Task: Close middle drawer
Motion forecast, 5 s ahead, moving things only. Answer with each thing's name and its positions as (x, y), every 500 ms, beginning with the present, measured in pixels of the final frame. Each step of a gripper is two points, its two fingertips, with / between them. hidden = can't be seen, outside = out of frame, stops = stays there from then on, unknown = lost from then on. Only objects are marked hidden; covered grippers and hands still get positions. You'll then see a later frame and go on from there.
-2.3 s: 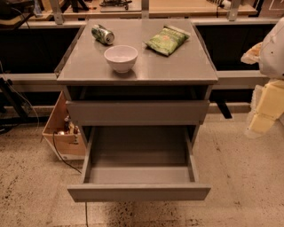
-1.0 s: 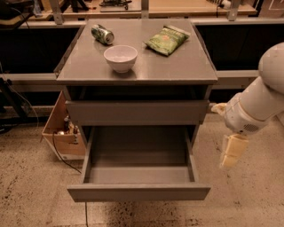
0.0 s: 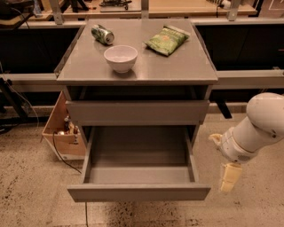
grey drawer: (139, 165) (139, 165) (139, 165) (139, 165) (139, 165) (139, 165) (139, 163) (139, 156) (139, 152) stops
robot gripper: (209, 137)/(225, 191) (195, 143)/(206, 193) (181, 148)/(187, 195) (169, 152)/(173, 196) (164, 151)/(167, 194) (158, 153)/(161, 192) (154, 163)/(158, 188) (154, 161)/(155, 172) (154, 154)/(154, 170) (154, 144)/(154, 175) (154, 141)/(155, 174)

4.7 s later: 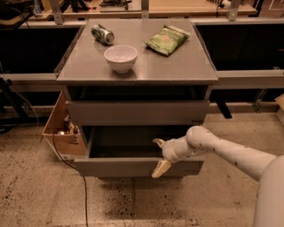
grey drawer: (139, 151) (139, 151) (139, 151) (139, 151) (139, 151) (139, 151) (139, 151) (139, 150) (139, 148) (139, 146) (139, 144)
robot gripper: (154, 141)/(154, 176) (156, 145)/(156, 171) (162, 155)/(162, 165) (166, 160)/(166, 163) (166, 160)/(166, 163) (167, 163)/(167, 166) (166, 165)/(166, 168) (164, 164)/(164, 167) (158, 160)/(158, 163) (148, 155)/(148, 157) (140, 150)/(140, 152)

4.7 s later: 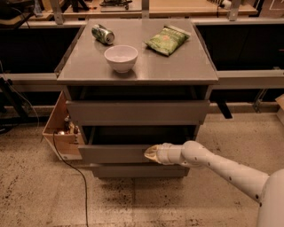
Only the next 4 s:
robot gripper: (145, 153)/(145, 155) (138, 148)/(138, 151) (132, 144)/(132, 147) (132, 145)/(132, 148) (131, 146)/(131, 149) (132, 145)/(132, 148) (134, 146)/(134, 149) (152, 149)/(152, 151) (175, 146)/(175, 149)

